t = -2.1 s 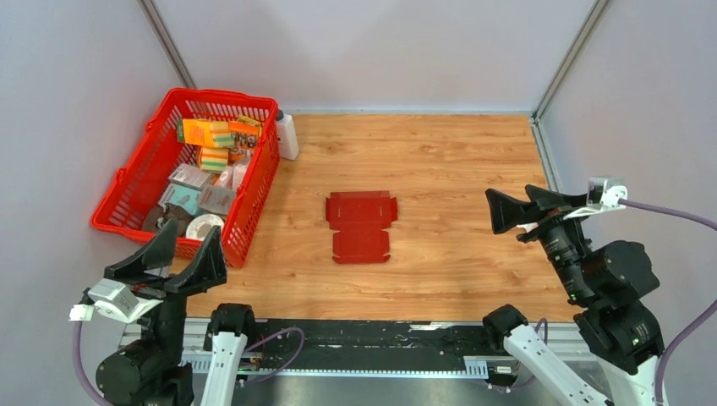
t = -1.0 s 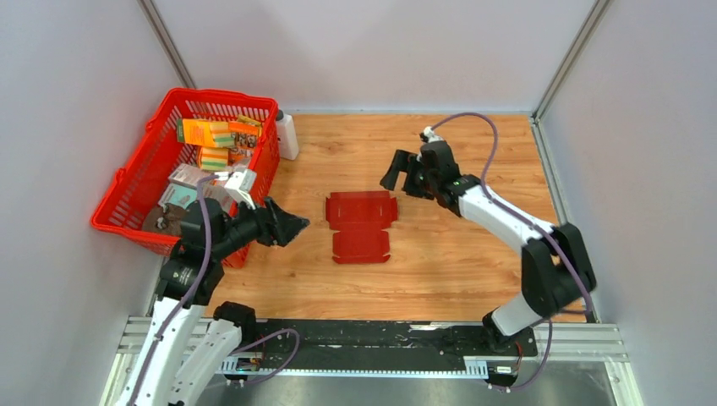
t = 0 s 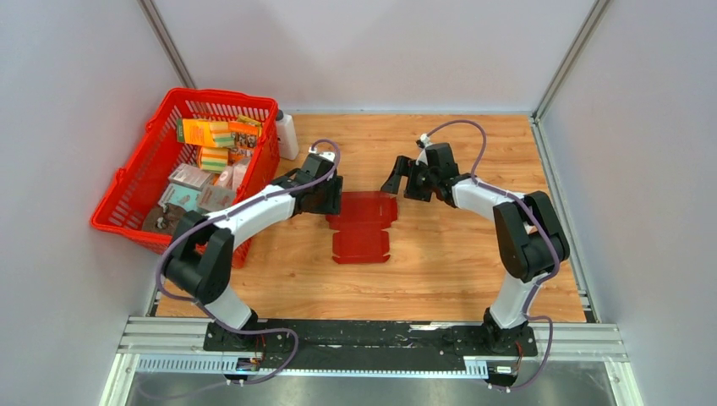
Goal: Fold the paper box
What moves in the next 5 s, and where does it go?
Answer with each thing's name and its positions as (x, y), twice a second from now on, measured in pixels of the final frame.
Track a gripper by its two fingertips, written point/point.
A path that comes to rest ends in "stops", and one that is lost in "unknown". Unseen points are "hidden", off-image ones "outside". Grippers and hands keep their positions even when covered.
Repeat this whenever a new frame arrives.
red paper box: (361, 227) (360, 228) (358, 236) (354, 242) (353, 243) (349, 247) (345, 238) stops
robot's left gripper: (323, 208)/(339, 209) (326, 210)/(335, 211) (331, 212)/(331, 212) (332, 212)/(332, 212) (333, 212)/(333, 212) (322, 209)/(331, 214) (338, 186)/(342, 188) (348, 180)/(348, 180) (353, 189)/(353, 189) (343, 179)/(343, 179) (351, 182)/(351, 182)
robot's right gripper: (383, 188)/(405, 194) (381, 188)/(401, 193) (377, 184)/(397, 181) (363, 205)/(372, 201) (361, 209)/(363, 208) (361, 211)/(361, 211) (361, 204)/(361, 204) stops

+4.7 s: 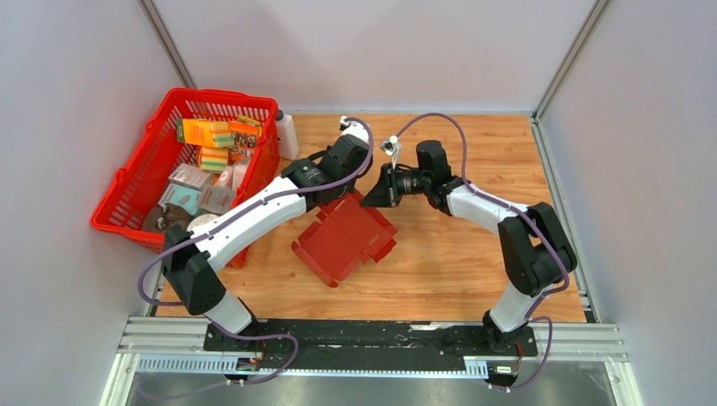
red paper box: (345, 237) (347, 241) (346, 241) (345, 240) (344, 239) (346, 240) (350, 244) (351, 249) (353, 250) (361, 250) (372, 244)
robot's left gripper: (344, 176)/(344, 176) (355, 190)/(355, 190) (349, 198)/(352, 199) (314, 205)/(314, 205) (313, 215)/(313, 215) (329, 226)/(329, 226) (339, 199)/(347, 201) (345, 201)/(353, 205) (347, 204)/(347, 204) (341, 215)/(341, 215) (347, 206)/(347, 206)
robot's right gripper: (361, 202)/(361, 202) (361, 204)/(361, 204) (361, 209)/(361, 209) (360, 205)/(360, 205) (360, 204)/(360, 204) (360, 204)/(360, 204) (358, 210)/(358, 210) (359, 213)/(359, 213) (360, 212)/(360, 212) (373, 195)/(394, 202) (369, 199)/(378, 215)

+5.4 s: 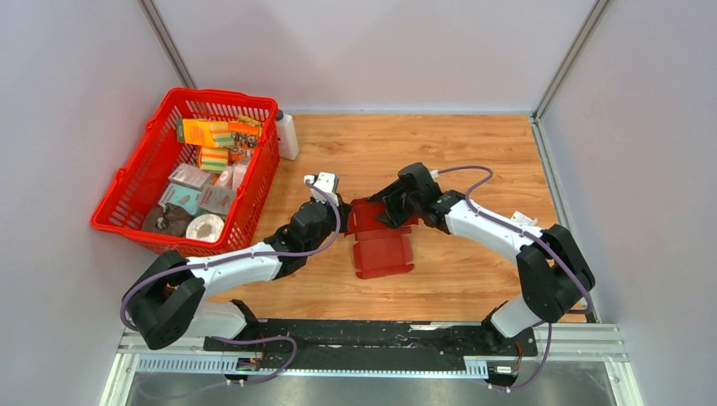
red paper box: (381, 237) (384, 234) (386, 232) (385, 225) (382, 216) (377, 210) (374, 207) (379, 204) (382, 208) (379, 208) (371, 200)
robot's left gripper: (352, 205)/(352, 205) (352, 206)/(352, 206) (353, 208)/(353, 208) (354, 208)/(354, 208) (344, 205)/(358, 210) (325, 223)/(336, 226) (336, 228)/(347, 231) (352, 215)/(356, 216) (349, 212)/(359, 214) (353, 206)/(359, 207) (340, 204)/(346, 204)
robot's right gripper: (369, 199)/(376, 215) (371, 191)/(377, 205) (366, 192)/(370, 201) (365, 193)/(367, 198) (362, 192)/(362, 192) (358, 195)/(358, 195) (355, 197)/(355, 197) (359, 196)/(359, 196) (362, 196)/(362, 196) (365, 198)/(365, 198) (370, 212)/(372, 215)

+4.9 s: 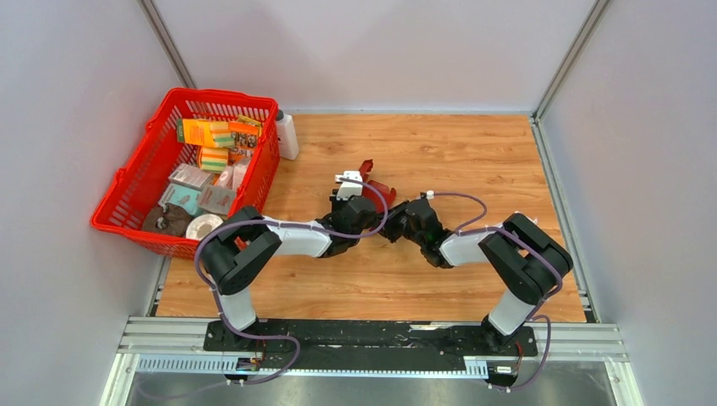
red paper box: (372, 200) (372, 201) (378, 207) (380, 214) (379, 219) (378, 219) (378, 221) (375, 223) (373, 223) (370, 224) (362, 229)
robot's left gripper: (341, 203)/(347, 203) (342, 208)/(349, 209) (346, 210)/(352, 212) (341, 214)/(351, 216) (332, 223)/(344, 224) (346, 219)/(353, 220) (349, 212)/(360, 214) (348, 208)/(349, 208) (345, 209)/(347, 209) (345, 208)/(345, 208) (336, 213)/(336, 213)
robot's right gripper: (366, 216)/(366, 216) (359, 179)/(367, 188) (359, 191)/(360, 191) (363, 195)/(363, 195) (368, 194)/(368, 194) (368, 195)/(368, 195) (369, 195)/(369, 195) (369, 196)/(369, 196) (367, 197)/(367, 197) (369, 198)/(370, 201) (377, 173)/(389, 176)

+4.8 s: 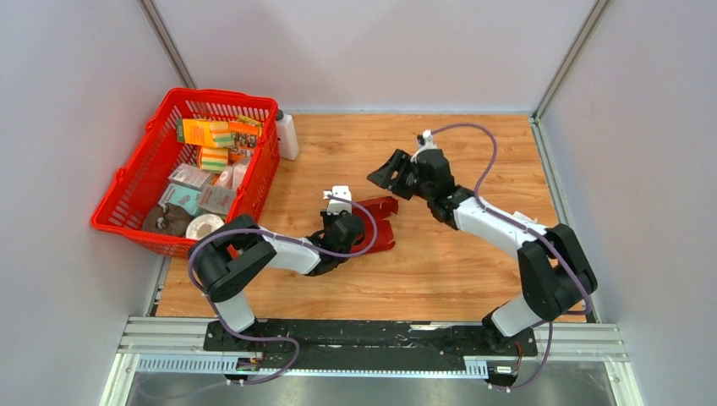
robot's right gripper: (369, 177)/(384, 184) (384, 190)/(394, 193) (375, 197)/(384, 199) (368, 198)/(377, 202) (370, 201)/(371, 202) (374, 199)/(381, 204) (382, 201)/(382, 201) (384, 208)/(384, 208) (374, 206)/(374, 206) (371, 210)/(371, 210) (385, 187)/(391, 187)

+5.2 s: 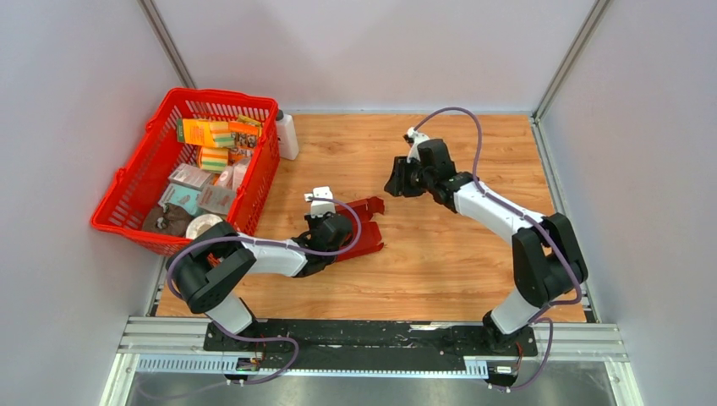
robot's right gripper: (386, 188)/(395, 187) (377, 205)/(382, 204) (370, 209)/(370, 209) (373, 207)/(377, 206) (385, 191)/(393, 189) (372, 210)/(377, 207) (383, 219)/(390, 215) (368, 217)/(371, 213) (364, 213)/(368, 210) (365, 205)/(365, 205) (363, 202)/(365, 200)

